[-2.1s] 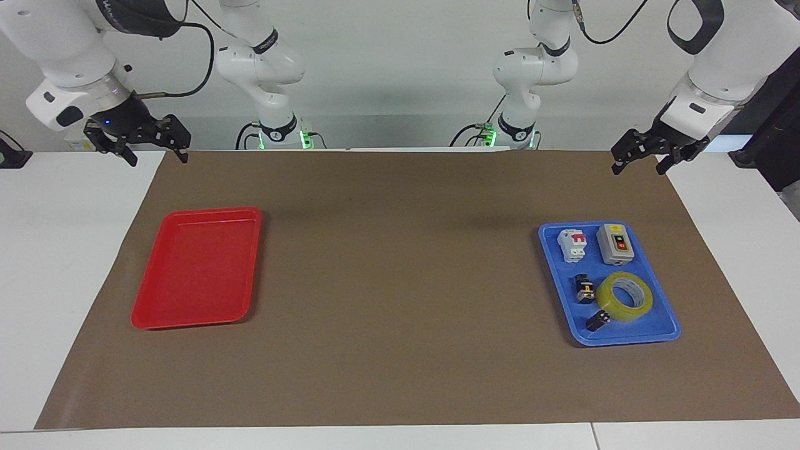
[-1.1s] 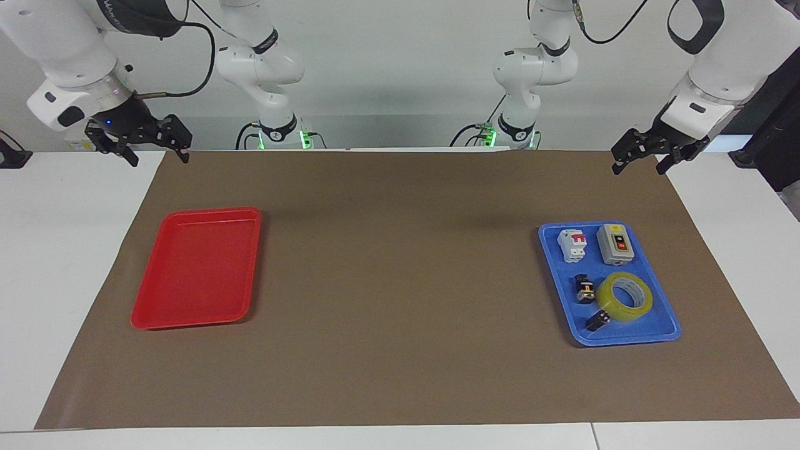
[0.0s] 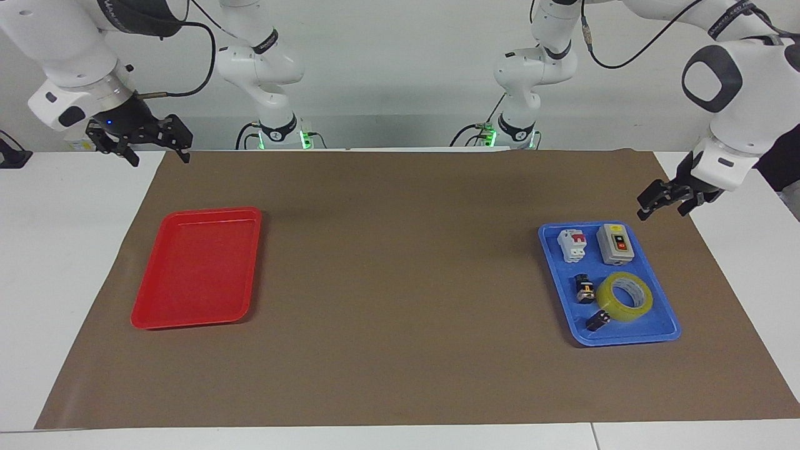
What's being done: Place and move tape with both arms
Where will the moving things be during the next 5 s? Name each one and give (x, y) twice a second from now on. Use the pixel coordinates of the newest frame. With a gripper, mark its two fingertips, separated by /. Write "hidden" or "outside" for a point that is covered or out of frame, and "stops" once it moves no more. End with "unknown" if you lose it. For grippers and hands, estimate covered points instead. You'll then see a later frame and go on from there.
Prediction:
yellow tape roll: (625, 296) (625, 296) (625, 296) (625, 296) (625, 296) (624, 293) (615, 270) (543, 258) (449, 263) (405, 269) (404, 266)
robot's left gripper: (646, 216)/(684, 212) (644, 267)/(678, 260) (636, 273)/(668, 265) (630, 288)/(660, 279) (627, 294)/(654, 285) (634, 292)/(641, 290) (644, 263)/(652, 261) (553, 261)/(561, 259) (461, 265)/(468, 263) (418, 269)/(425, 267) (410, 269)/(429, 264)

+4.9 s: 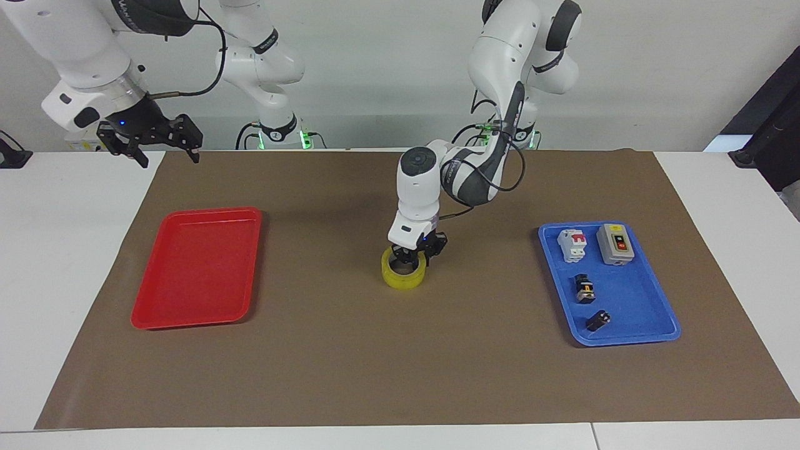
yellow tape roll: (404, 266) (404, 266) (404, 266) (404, 266) (404, 266) (399, 260) (317, 251) (232, 247) (198, 249) (196, 254) (201, 255)
robot's left gripper: (413, 269)/(426, 265) (441, 255)/(476, 246) (521, 231)/(558, 225) (595, 204)/(635, 200) (623, 179)/(664, 175) (622, 176)/(662, 172) stops
robot's right gripper: (147, 163)/(194, 159) (177, 178)/(224, 170) (341, 234)/(380, 228) (376, 264)/(411, 259) (375, 266)/(400, 263) (380, 263)/(388, 262) (318, 260)/(326, 258) (191, 251)/(200, 248) (173, 258)/(181, 255) (174, 262)/(182, 260) (173, 262)/(192, 255)

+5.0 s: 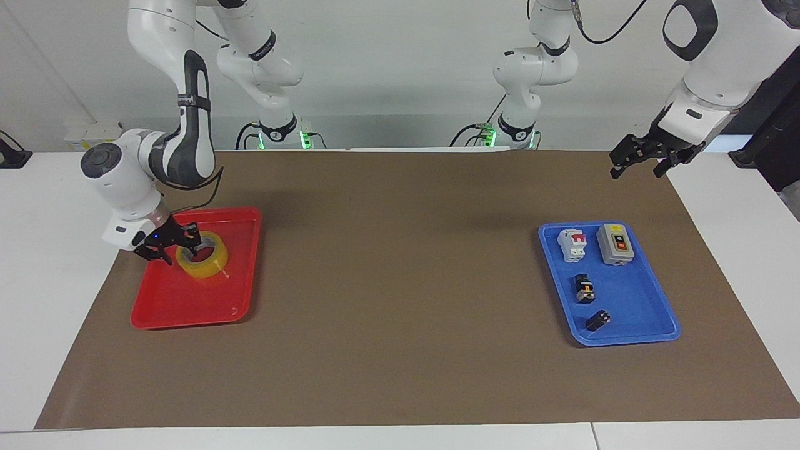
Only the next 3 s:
robot's right gripper: (172, 262)/(193, 255) (142, 238)/(183, 225) (115, 174)/(163, 168) (137, 163)/(183, 160) (135, 162)/(181, 161) (129, 162)/(176, 161) (151, 165)/(199, 162)

